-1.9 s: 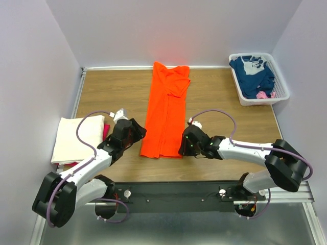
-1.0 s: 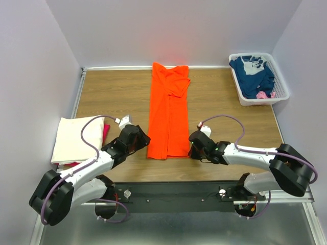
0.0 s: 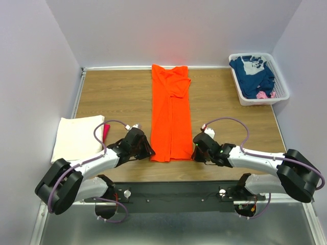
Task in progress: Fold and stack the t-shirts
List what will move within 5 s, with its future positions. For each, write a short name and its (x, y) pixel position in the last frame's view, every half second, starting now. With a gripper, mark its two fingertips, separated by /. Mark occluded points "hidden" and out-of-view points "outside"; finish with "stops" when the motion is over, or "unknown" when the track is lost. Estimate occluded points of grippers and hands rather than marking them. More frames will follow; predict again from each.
orange t-shirt: (171, 114) (172, 115) (172, 115) (172, 112) (172, 104) (172, 99) (173, 96) stops
robot's left gripper: (150, 155)/(155, 153) (149, 157)/(154, 155) (152, 159)/(155, 158) (157, 150)/(157, 150) (161, 121)/(161, 121) (162, 107)/(162, 107) (159, 99)/(159, 99) (151, 98)/(160, 93) (157, 90)/(160, 89) (152, 90)/(161, 88) (152, 95)/(161, 94)
robot's right gripper: (192, 157)/(193, 157) (193, 157)/(194, 157) (194, 157)/(194, 157) (187, 146)/(187, 146) (186, 117)/(186, 117) (189, 104)/(189, 104) (188, 97)/(188, 97) (186, 93)/(193, 95) (184, 91)/(192, 93) stops

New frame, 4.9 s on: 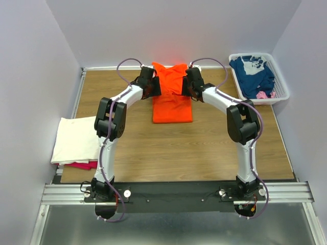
orange t-shirt: (172, 94) (172, 94) (172, 94) (172, 94) (172, 94) (172, 94) (172, 94) (172, 94) (172, 94) (172, 95) (171, 103)
robot's left gripper: (152, 94)/(161, 93) (154, 95)/(161, 94) (156, 95)/(161, 94) (159, 96)/(159, 96) (159, 97)/(159, 97) (157, 92)/(157, 92) (154, 92)/(154, 92) (150, 91)/(157, 89) (171, 92)/(171, 92) (171, 99)/(171, 99) (172, 109)/(172, 109)
robot's right gripper: (182, 92)/(190, 92) (183, 92)/(190, 92) (183, 92)/(191, 92) (183, 95)/(191, 95) (186, 97)/(187, 97) (186, 94)/(186, 94) (187, 92)/(188, 92) (187, 90)/(197, 91) (187, 90)/(190, 90) (185, 97)/(188, 97) (188, 105)/(192, 106)

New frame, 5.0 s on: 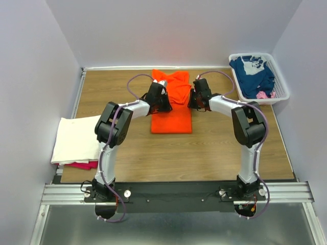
orange t-shirt: (171, 103) (175, 128) stops
robot's left gripper: (172, 109)/(172, 109) (176, 134)/(176, 134) (173, 116)/(174, 116) (164, 96)/(165, 96) (164, 95)/(165, 95) (165, 96)/(166, 96) (165, 99)/(168, 98) (157, 93)/(157, 93) (159, 96)/(162, 95) (158, 83)/(165, 81) (147, 114)/(152, 112)
robot's right gripper: (188, 105)/(192, 106) (194, 117)/(198, 118) (191, 104)/(195, 104) (183, 97)/(188, 97) (180, 96)/(182, 96) (176, 96)/(182, 98) (175, 92)/(185, 95) (178, 86)/(189, 88) (181, 93)/(192, 95) (184, 93)/(195, 95) (193, 120)/(203, 122)

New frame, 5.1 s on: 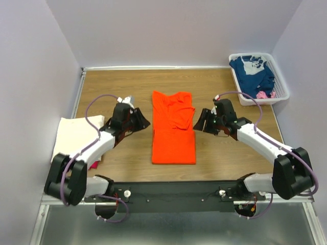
orange t-shirt: (174, 129) (174, 129) (174, 129) (174, 129) (174, 129) (173, 131) (173, 135) (172, 132) (170, 123) (167, 111) (167, 111)
robot's left gripper: (145, 125)/(150, 123) (146, 150)/(153, 148) (149, 161)/(155, 160) (151, 162)/(155, 161) (152, 162)/(156, 161) (157, 160)/(157, 160) (163, 167)/(163, 167) (165, 159)/(165, 159) (162, 131)/(162, 131) (144, 102)/(149, 98) (146, 92)/(146, 92)
robot's right gripper: (194, 129)/(203, 131) (193, 156)/(200, 159) (192, 161)/(198, 164) (192, 160)/(197, 164) (194, 160)/(196, 161) (195, 159)/(195, 159) (198, 160)/(198, 160) (198, 146)/(198, 146) (187, 119)/(187, 119) (173, 84)/(183, 89) (176, 89)/(183, 90)

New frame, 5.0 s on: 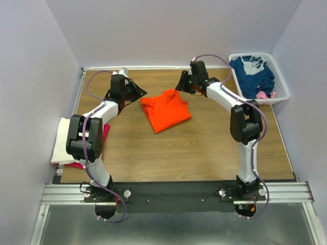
orange t-shirt: (167, 111) (167, 111) (170, 120) (173, 131) (173, 131) (173, 131) (173, 131) (173, 131) (173, 131) (173, 131) (174, 129)
robot's left gripper: (146, 92)/(146, 92) (153, 102)/(153, 102) (156, 111)/(156, 111) (154, 115)/(157, 114) (154, 113)/(158, 112) (154, 114)/(158, 113) (154, 117)/(159, 115) (157, 116)/(159, 115) (159, 116)/(159, 116) (158, 115)/(158, 115) (157, 110)/(157, 110)
robot's right gripper: (176, 89)/(183, 90) (175, 106)/(182, 106) (180, 119)/(187, 120) (187, 130)/(196, 131) (187, 116)/(195, 118) (188, 115)/(197, 117) (187, 115)/(196, 117) (187, 115)/(194, 117) (186, 115)/(190, 116) (191, 116)/(191, 116) (196, 116)/(196, 116)

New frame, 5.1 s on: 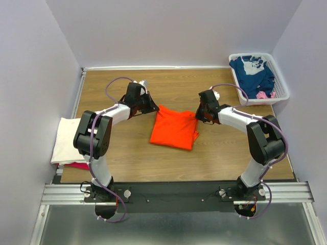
orange t-shirt: (175, 128) (177, 127) (177, 127) (178, 127) (179, 128) (179, 128) (179, 128) (179, 128) (179, 128) (179, 127) (173, 121)
robot's left gripper: (159, 108)/(159, 108) (151, 101)/(157, 99) (171, 119)/(172, 119) (170, 132)/(171, 132) (164, 122)/(168, 121) (159, 118)/(163, 116) (154, 115)/(159, 113) (149, 123)/(158, 120) (160, 129)/(167, 127) (163, 128)/(163, 128) (148, 113)/(148, 113)
robot's right gripper: (197, 117)/(197, 117) (198, 110)/(203, 111) (191, 115)/(194, 116) (189, 115)/(192, 116) (186, 110)/(192, 110) (178, 123)/(184, 122) (182, 131)/(188, 131) (180, 130)/(187, 129) (179, 124)/(186, 123) (179, 123)/(186, 122) (179, 121)/(186, 121)

